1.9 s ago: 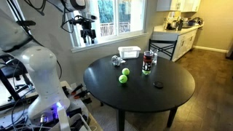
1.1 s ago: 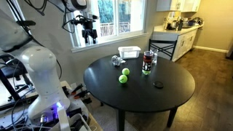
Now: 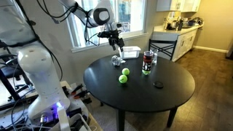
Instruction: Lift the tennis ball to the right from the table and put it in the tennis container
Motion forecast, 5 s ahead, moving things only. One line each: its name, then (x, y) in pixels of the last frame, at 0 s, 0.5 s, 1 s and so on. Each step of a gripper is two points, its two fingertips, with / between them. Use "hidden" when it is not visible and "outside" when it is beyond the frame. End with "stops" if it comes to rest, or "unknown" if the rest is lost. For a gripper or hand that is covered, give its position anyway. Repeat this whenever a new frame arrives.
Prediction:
green tennis ball: (123, 79) (123, 79) (123, 79) (123, 79) (123, 79) (123, 79) (124, 79) (126, 78) (127, 78) (128, 78) (129, 78)
gripper: (122, 52)/(115, 50) (124, 56)/(118, 54) (124, 57)/(118, 55) (123, 69)/(117, 66) (123, 74)/(117, 70) (126, 80)/(119, 76) (127, 82)/(121, 79) (128, 84)/(121, 81) (130, 83)/(123, 79) (132, 82)/(125, 78) (134, 81)/(126, 78)

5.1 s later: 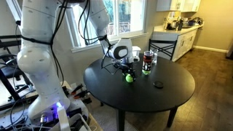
green tennis ball: (130, 78) (131, 79) (132, 76) (138, 66) (143, 57) (145, 53) (147, 50) (147, 49) stops
gripper: (134, 81)/(126, 78) (135, 82)/(129, 80) (135, 81)/(130, 79) (142, 69)/(136, 68) (148, 60)/(142, 59) (149, 52)/(144, 52) (151, 50)/(146, 50) (151, 50)/(146, 50) (150, 50)/(145, 50) (153, 49)/(148, 50) (153, 48)/(147, 50)

